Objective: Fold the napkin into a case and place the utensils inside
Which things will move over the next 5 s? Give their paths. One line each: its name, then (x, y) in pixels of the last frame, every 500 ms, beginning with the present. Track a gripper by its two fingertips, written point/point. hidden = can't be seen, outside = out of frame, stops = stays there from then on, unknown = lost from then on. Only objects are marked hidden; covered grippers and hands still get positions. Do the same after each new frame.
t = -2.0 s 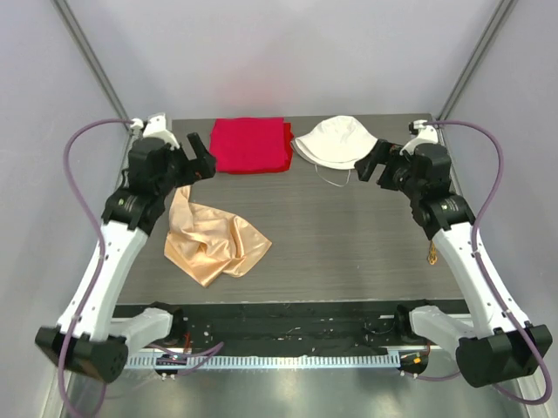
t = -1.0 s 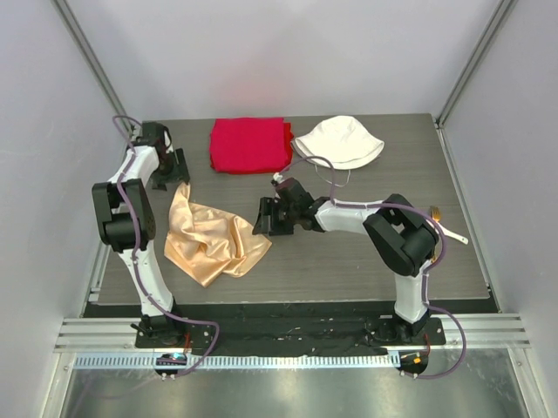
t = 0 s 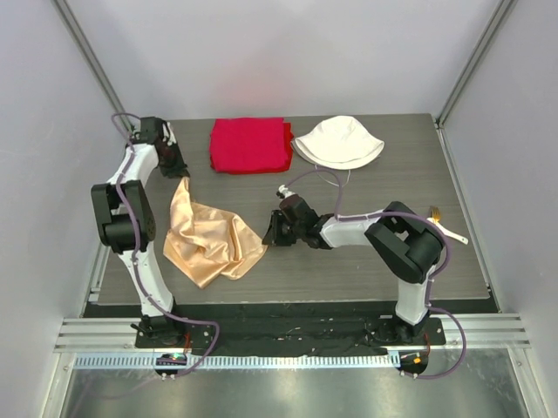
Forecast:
peach satin napkin: (208, 239) (224, 203) (247, 178) (256, 219) (272, 221) (276, 208) (276, 207) (276, 211) (276, 216) (270, 192) (263, 212)
robot's left gripper: (187, 176)/(189, 175) (170, 122)/(172, 121) (161, 111)/(163, 112) (161, 122)/(163, 122) (200, 139)/(201, 139) (213, 147)/(214, 146) (206, 137)/(207, 136) (206, 147)/(207, 146) (204, 158)/(205, 157) (178, 127)/(179, 126) (99, 144)/(102, 143)
robot's right gripper: (263, 243)/(265, 243) (300, 215)/(300, 215) (387, 152)/(387, 152) (412, 149)/(412, 149) (365, 137)/(365, 137) (349, 142)/(349, 142) (352, 151)/(352, 151) (354, 155)/(354, 155) (354, 162)/(354, 162) (375, 145)/(375, 145) (434, 168)/(434, 168)

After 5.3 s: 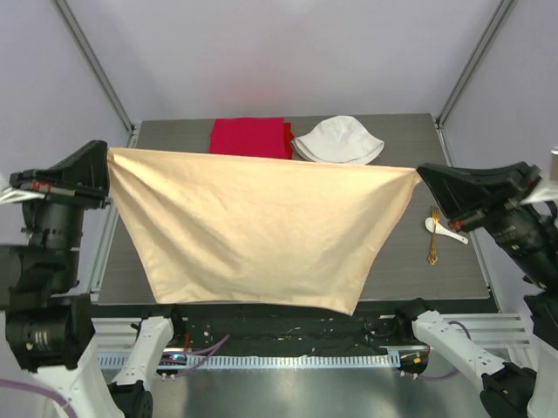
peach satin napkin: (259, 226) (250, 243) (261, 241) (261, 238) stops
folded red cloth: (250, 145) (250, 145) (250, 145) (248, 145) (243, 145) (237, 145) (231, 145) (226, 144) (220, 144) (215, 144) (209, 144)
white bucket hat: (338, 143) (338, 143) (338, 143) (340, 143) (344, 143) (347, 143) (351, 143) (355, 143) (359, 144) (363, 144) (367, 144)
robot's left gripper: (100, 136)/(103, 135) (174, 151)/(175, 150) (205, 168)/(206, 167) (210, 153)/(211, 152) (213, 155)/(214, 154) (197, 146)/(214, 137) (223, 123)/(224, 122) (241, 133)/(241, 133) (257, 133)/(257, 133) (280, 136)/(280, 136) (305, 135)/(305, 135)
robot's right gripper: (418, 158)/(418, 158) (341, 170)/(341, 170) (346, 189)/(346, 189) (346, 175)/(346, 175) (347, 174)/(347, 174) (344, 166)/(361, 168) (329, 148)/(345, 151) (312, 145)/(312, 145) (320, 143)/(320, 143) (336, 146)/(336, 146) (373, 146)/(373, 146)

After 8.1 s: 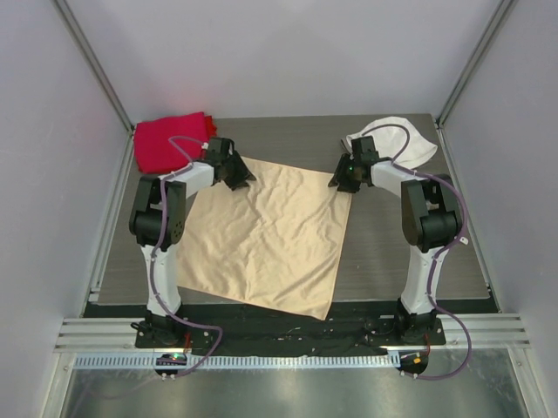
peach satin napkin: (266, 235) (271, 227) (277, 218) (278, 214) stops
robot's left gripper: (248, 185)/(255, 179) (271, 167)/(277, 160) (260, 164)/(272, 154) (229, 164)/(249, 154) (165, 228)/(180, 214) (169, 250)/(178, 239) (172, 247)/(182, 236) (173, 246)/(183, 236) (177, 238)/(178, 237) (178, 230)/(178, 229) (178, 228)/(179, 228)
robot's right gripper: (331, 185)/(339, 189) (347, 176)/(355, 181) (344, 175)/(357, 181) (338, 170)/(365, 177) (300, 232)/(322, 224) (317, 256)/(335, 251) (316, 259)/(333, 254) (315, 255)/(333, 251) (311, 264)/(336, 256) (307, 291)/(320, 282) (305, 306)/(318, 295)

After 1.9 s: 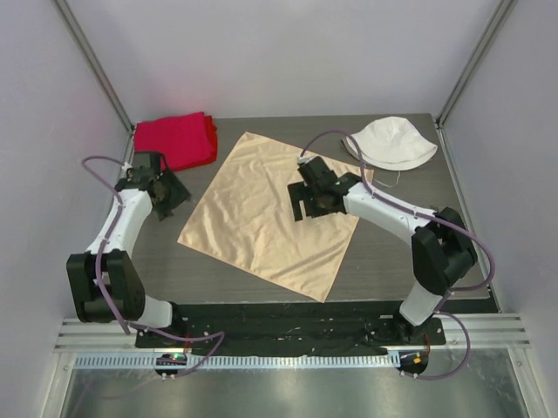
peach satin napkin: (276, 213) (276, 213) (276, 213) (276, 213) (276, 213) (274, 214) (274, 213) (275, 212) (277, 207) (245, 197) (242, 208)
robot's left gripper: (175, 212)/(191, 199) (166, 246)/(176, 236) (169, 248)/(179, 236) (172, 247)/(182, 237) (176, 241)/(182, 235) (176, 233)/(176, 233) (179, 229)/(179, 228) (178, 228)/(179, 228) (177, 221)/(178, 220) (153, 158)/(153, 157) (89, 148)/(89, 148)
robot's right gripper: (298, 216)/(323, 210) (314, 247)/(332, 242) (316, 259)/(334, 254) (315, 256)/(333, 251) (313, 257)/(335, 251) (307, 283)/(326, 274) (305, 304)/(317, 293) (309, 301)/(317, 293) (319, 274)/(319, 274) (315, 213)/(315, 213) (371, 184)/(371, 183)

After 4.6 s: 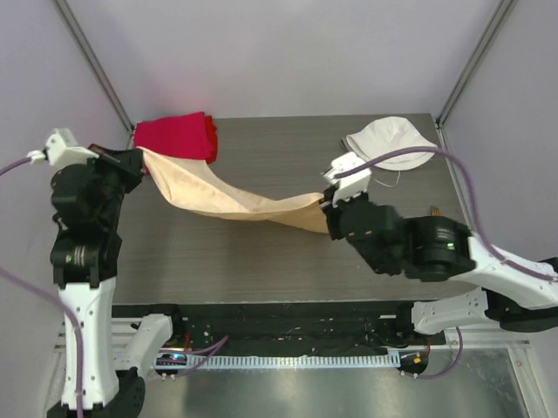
peach satin napkin: (230, 196) (246, 212) (265, 224) (299, 218) (301, 210) (303, 203) (300, 213) (299, 219) (299, 224) stops
robot's left gripper: (139, 149)/(139, 149) (87, 147)/(88, 146) (169, 135)/(169, 134) (234, 131)/(234, 131) (251, 114)/(251, 114) (243, 139)/(243, 139) (233, 168)/(233, 168) (230, 190)/(230, 189) (227, 196)/(227, 196) (225, 203)/(226, 203) (223, 209)/(223, 209)
robot's right gripper: (323, 199)/(323, 199) (373, 184)/(373, 184) (365, 163)/(365, 163) (390, 164)/(391, 164) (375, 159)/(375, 159) (370, 181)/(371, 181) (373, 215)/(373, 215) (378, 238)/(378, 238) (373, 245)/(373, 245) (371, 257)/(371, 257) (366, 262)/(367, 262)

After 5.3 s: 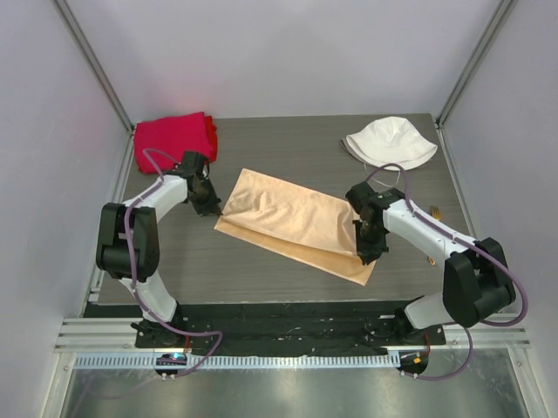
peach satin napkin: (298, 226) (298, 227) (298, 227) (298, 227) (298, 227) (297, 227) (295, 227) (287, 225) stops
robot's left gripper: (221, 214)/(221, 214) (220, 217)/(220, 216) (220, 219)/(220, 219) (216, 222)/(221, 219) (218, 212)/(226, 207) (229, 224)/(231, 224) (224, 229)/(225, 228) (206, 227)/(210, 225) (257, 194)/(263, 188) (260, 185)/(268, 171) (251, 187)/(258, 171)
robot's right gripper: (365, 263)/(366, 263) (365, 266)/(366, 266) (364, 268)/(365, 268) (358, 269)/(370, 268) (345, 259)/(374, 260) (352, 269)/(360, 271) (361, 278)/(368, 280) (350, 250)/(365, 254) (316, 204)/(337, 213) (320, 191)/(335, 203) (341, 186)/(351, 200)

